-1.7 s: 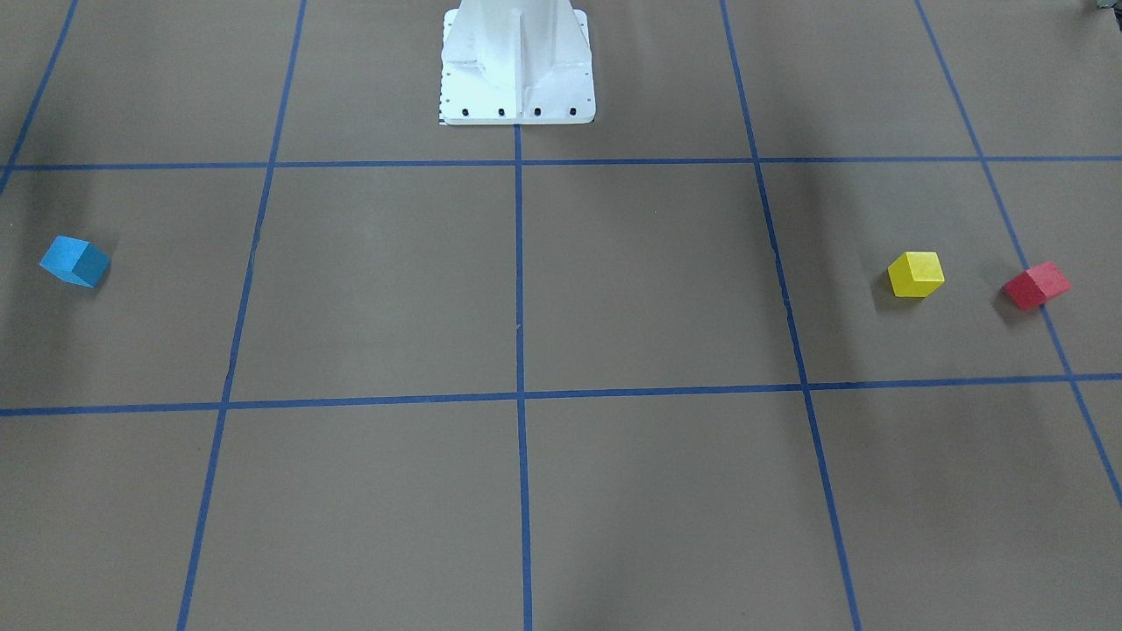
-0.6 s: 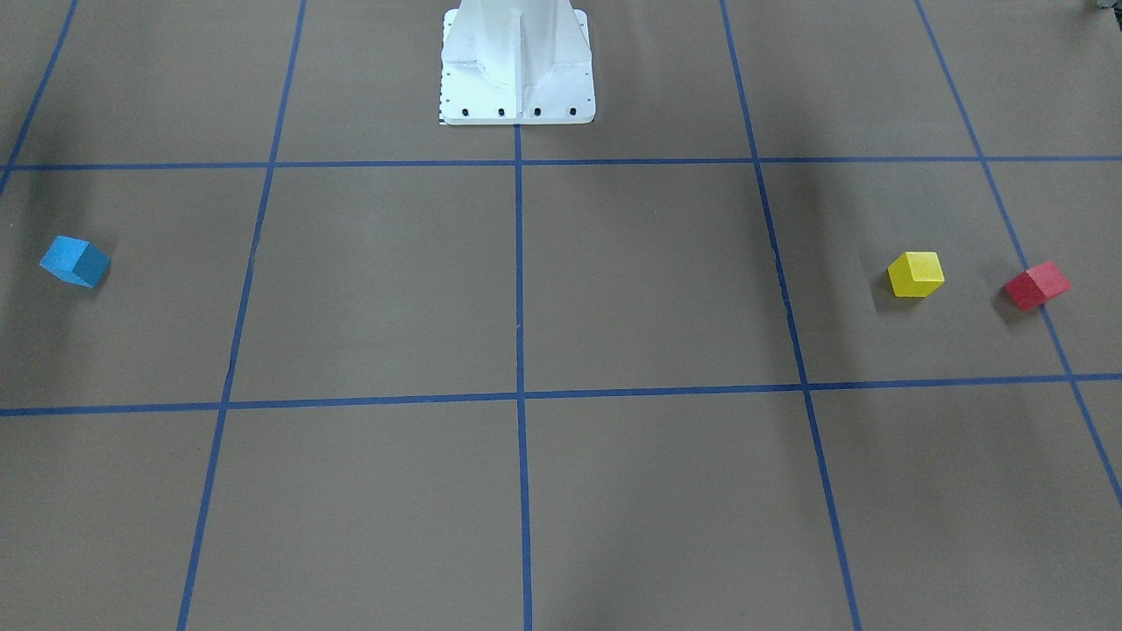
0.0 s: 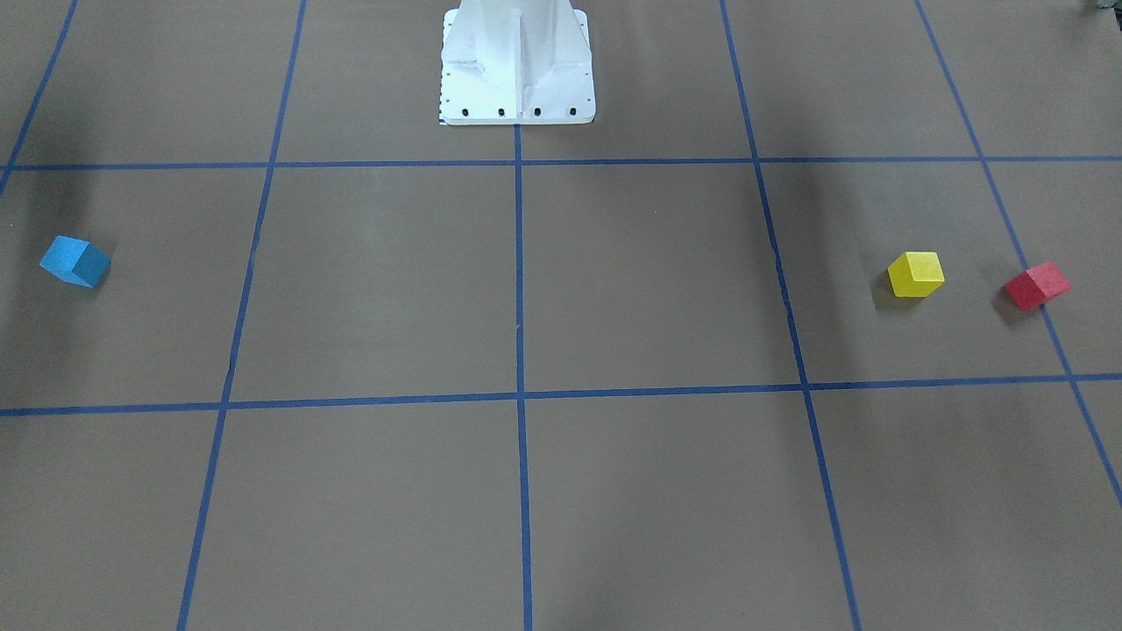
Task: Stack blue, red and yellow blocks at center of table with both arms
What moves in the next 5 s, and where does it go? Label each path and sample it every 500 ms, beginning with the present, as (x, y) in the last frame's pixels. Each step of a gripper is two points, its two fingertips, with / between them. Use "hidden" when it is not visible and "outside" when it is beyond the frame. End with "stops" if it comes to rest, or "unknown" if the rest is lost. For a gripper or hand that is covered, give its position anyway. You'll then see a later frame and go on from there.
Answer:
blue block: (74, 261) (74, 261) (74, 261) (74, 261) (74, 261) (105, 272) (166, 293) (226, 314) (320, 326) (453, 328) (498, 325)
robot's right gripper: outside outside (35, 269)/outside (92, 271)/(24, 276) (87, 264)/(18, 267) (102, 262)/(41, 266) (118, 270)/(81, 275) (208, 315)/(170, 322) (368, 328)/(330, 332) (491, 331)/(454, 333) (532, 317)/(497, 317)

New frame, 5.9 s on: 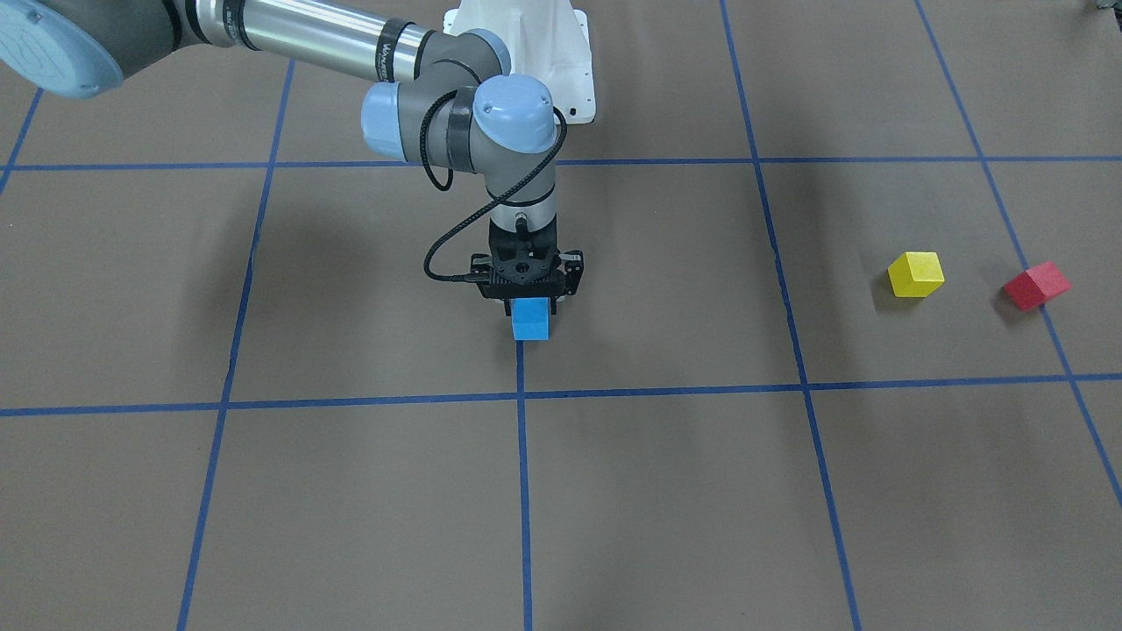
robot's left gripper: outside outside outside outside outside/(1118, 251) outside/(1096, 269) (1113, 278)/(1054, 283) (1094, 279)/(1038, 285) (1076, 281)/(1022, 287) (1055, 283)/(1012, 287) (1034, 295)/(1001, 295)
robot's right gripper: (552, 315)/(509, 316) (534, 331)/(467, 335) (445, 356)/(367, 366) (247, 370)/(159, 396) (55, 347)/outside outside outside outside outside stops

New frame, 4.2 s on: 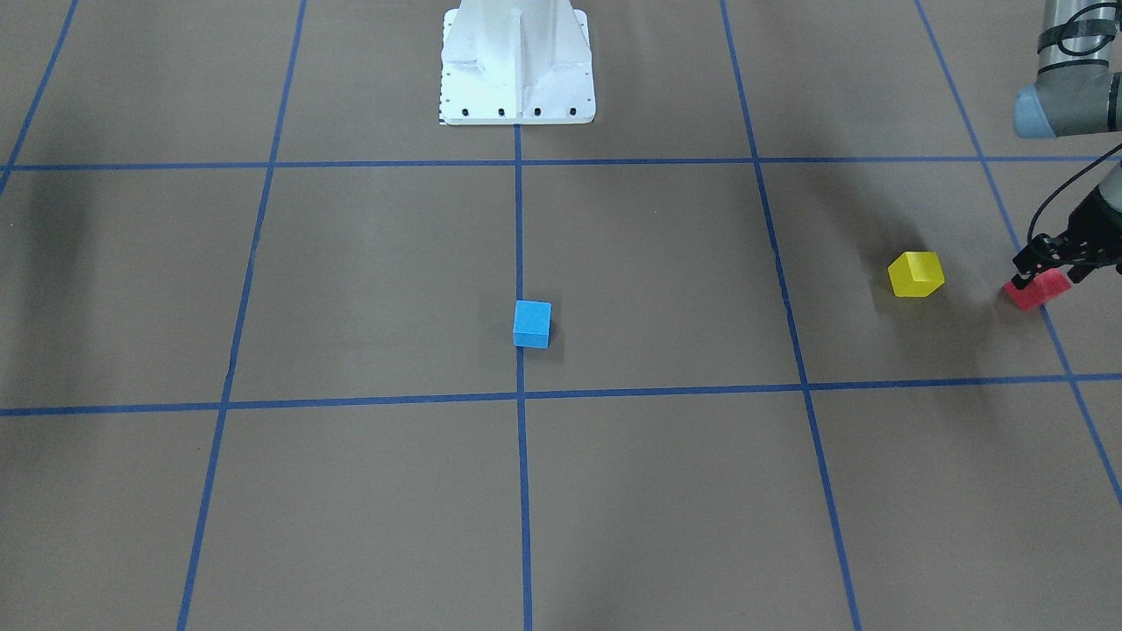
red block: (1036, 286) (1030, 292) (1013, 312) (989, 341) (879, 360) (761, 378) (641, 338) (522, 296) (525, 300) (527, 304) (530, 310)
robot's left gripper: (1071, 281)/(1019, 286) (1045, 286)/(1011, 288) (1024, 304)/(991, 303) (1001, 338)/(966, 337) (949, 378)/(910, 375) (782, 375)/(740, 374) (612, 329)/(571, 329) (543, 296)/(505, 292) (544, 301)/(507, 296) (547, 304)/(510, 300) (556, 314)/(519, 311)

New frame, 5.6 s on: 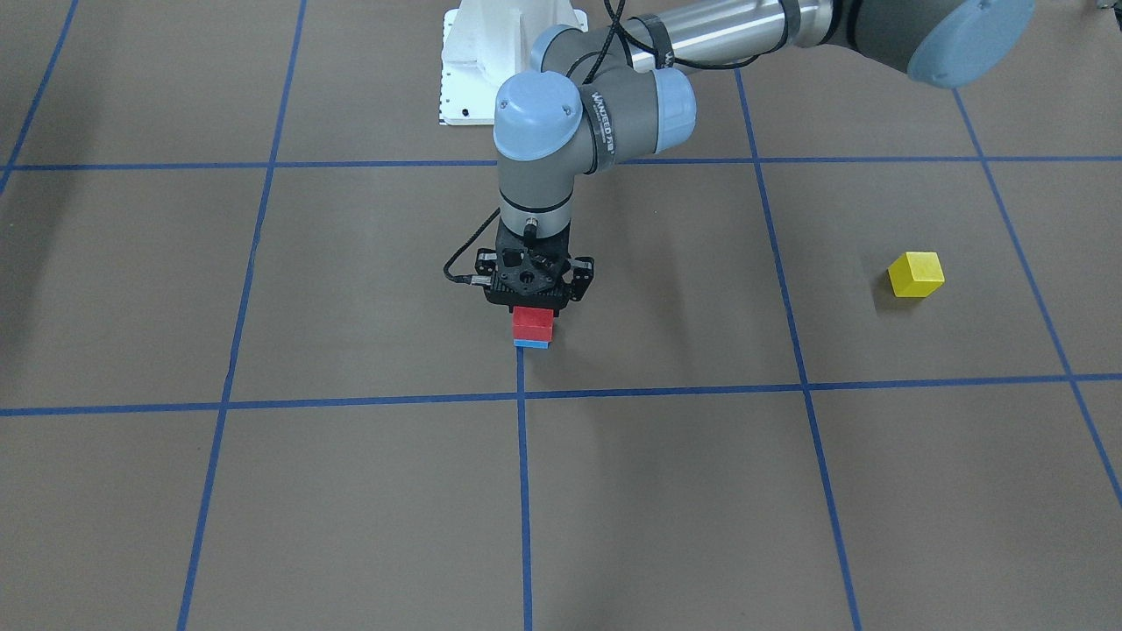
robot's left gripper: (554, 317)/(516, 313) (555, 315)/(517, 312) (553, 313)/(515, 310) (556, 312)/(513, 308) (571, 306)/(506, 298) (703, 271)/(632, 258) (941, 273)/(865, 258) (1004, 302)/(936, 279) (990, 305)/(929, 286) (982, 292)/(924, 278) (951, 287)/(896, 277)

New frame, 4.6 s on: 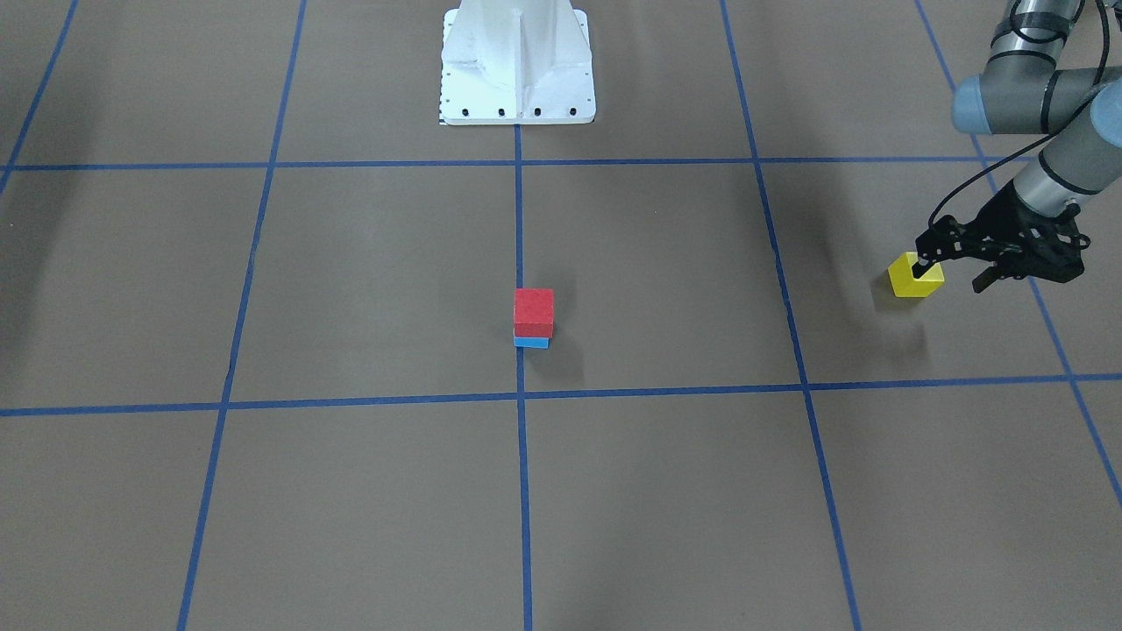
yellow block: (915, 273) (909, 273) (904, 272) (898, 272) (810, 288) (706, 290) (595, 277) (542, 272) (534, 274) (530, 279) (532, 287)
robot's left gripper: (974, 290)/(918, 276) (949, 288)/(893, 278) (928, 292)/(890, 286) (911, 288)/(878, 283) (832, 316)/(796, 310) (708, 302)/(670, 297) (592, 292)/(553, 292) (555, 290)/(517, 293) (552, 294)/(514, 296) (551, 303)/(512, 305) (554, 310)/(515, 312)

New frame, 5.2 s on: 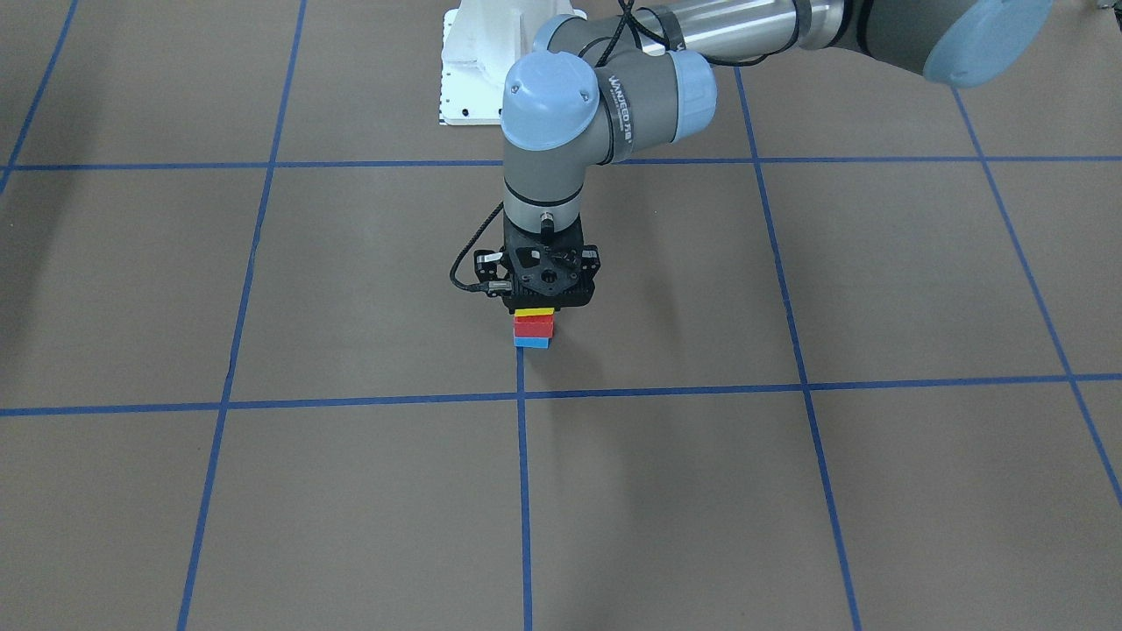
robot's left gripper: (553, 311)/(514, 313) (556, 315)/(517, 317) (554, 323)/(515, 325) (553, 322)/(512, 323) (555, 317)/(511, 318) (563, 306)/(493, 306) (638, 290)/(564, 283) (859, 256)/(785, 241) (1097, 225)/(1019, 219) outside outside

